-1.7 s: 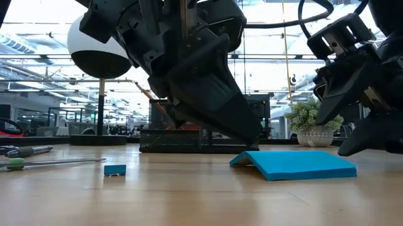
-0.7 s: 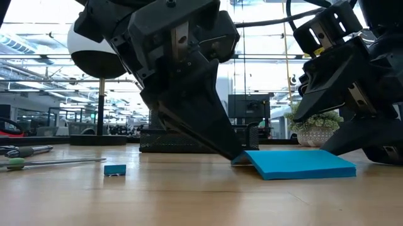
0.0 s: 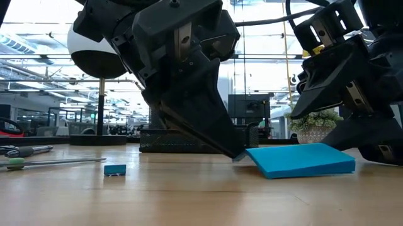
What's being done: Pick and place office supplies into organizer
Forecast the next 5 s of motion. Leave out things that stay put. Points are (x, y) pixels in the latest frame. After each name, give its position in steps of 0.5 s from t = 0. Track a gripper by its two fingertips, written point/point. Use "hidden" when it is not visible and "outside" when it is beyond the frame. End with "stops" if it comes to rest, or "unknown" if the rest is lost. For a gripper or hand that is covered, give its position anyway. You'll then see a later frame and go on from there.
blue sticky note pad: (297, 160) (303, 153) (310, 148) (313, 144) (295, 119) (247, 62) (236, 65) (239, 89) (231, 105) (230, 109) (230, 110)
robot's left gripper: (238, 151)/(241, 150) (244, 146)/(247, 144) (249, 142)/(252, 140) (240, 122)/(243, 116) (179, 24)/(179, 16) outside outside outside stops
robot's right gripper: (293, 120)/(313, 151) (290, 121)/(305, 145) (299, 129)/(301, 132) (300, 124)/(301, 125) (291, 104)/(291, 104) (242, 47)/(242, 48) (238, 57)/(238, 57) (246, 81)/(246, 81) (230, 94)/(230, 94) (234, 104)/(234, 104) (234, 103)/(234, 103)

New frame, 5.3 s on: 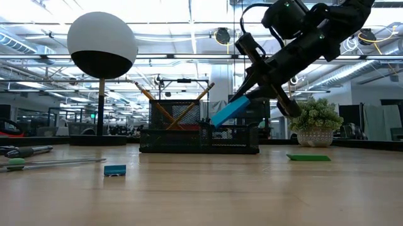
blue sticky note pad: (230, 111) (229, 114) (228, 118) (227, 121) (231, 126) (235, 131) (230, 133) (225, 136) (236, 137) (244, 138) (246, 146)
black mesh desk organizer: (195, 132) (195, 132) (195, 132) (195, 132) (195, 132) (195, 132) (195, 132) (195, 132) (207, 132) (215, 132) (215, 132)
yellow wooden pencil: (183, 114) (183, 114) (183, 114) (183, 114) (183, 114) (183, 114) (183, 114) (183, 114) (193, 113) (199, 113) (199, 113)
orange mechanical pencil: (166, 113) (166, 113) (166, 113) (166, 113) (166, 113) (166, 113) (166, 113) (166, 113) (174, 112) (180, 112) (180, 112)
robot's right gripper: (233, 101)/(233, 101) (223, 101)/(224, 101) (227, 107)/(227, 107) (230, 110)/(230, 110) (227, 107)/(232, 113) (228, 108)/(237, 118) (224, 114)/(233, 124) (222, 117)/(232, 128) (236, 117)/(251, 130) (237, 110)/(252, 122) (237, 95)/(251, 105)

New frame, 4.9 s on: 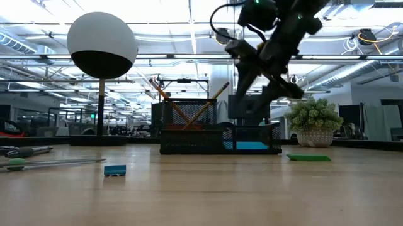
green eraser: (309, 158) (309, 158) (309, 158) (309, 158) (309, 158) (309, 158) (309, 158) (310, 158) (310, 158) (311, 158) (321, 158)
robot's right gripper: (238, 101)/(253, 111) (268, 64)/(275, 79) (308, 58)/(295, 73) (323, 96)/(308, 104) (312, 124)/(300, 130) (307, 149)/(296, 152) (308, 152)/(302, 155) (313, 155)/(309, 156) (323, 169)/(320, 169) (321, 165)/(320, 165) (320, 161)/(319, 161)

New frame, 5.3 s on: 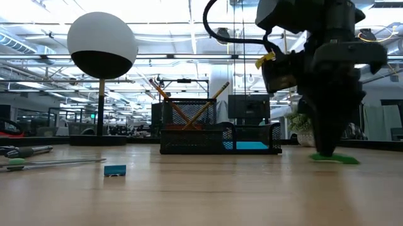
green eraser: (334, 158) (328, 145) (315, 121) (264, 66) (220, 33) (192, 21) (193, 36) (201, 58) (197, 88) (197, 110) (201, 116)
robot's right gripper: (323, 150)/(322, 151) (318, 136)/(317, 137) (313, 119)/(313, 121) (265, 63)/(266, 68) (202, 8)/(203, 15) (189, 10)/(190, 15) (192, 30)/(194, 34) (202, 53)/(203, 56) (195, 80)/(197, 83) (197, 103)/(198, 105) (200, 108)/(201, 109)

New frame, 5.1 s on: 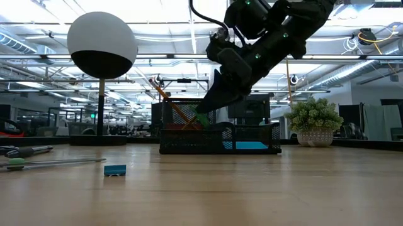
green eraser: (201, 117) (204, 121) (206, 121) (195, 148) stops
orange mechanical pencil: (180, 112) (180, 112) (180, 112) (180, 112) (183, 112) (188, 113) stops
robot's right gripper: (200, 109)/(201, 110) (205, 114)/(206, 115) (205, 114)/(206, 115) (204, 112)/(206, 115) (187, 72)/(189, 83) (190, 69)/(190, 80) (211, 77)/(212, 84) (245, 55)/(244, 64) (267, 19)/(266, 36) outside outside

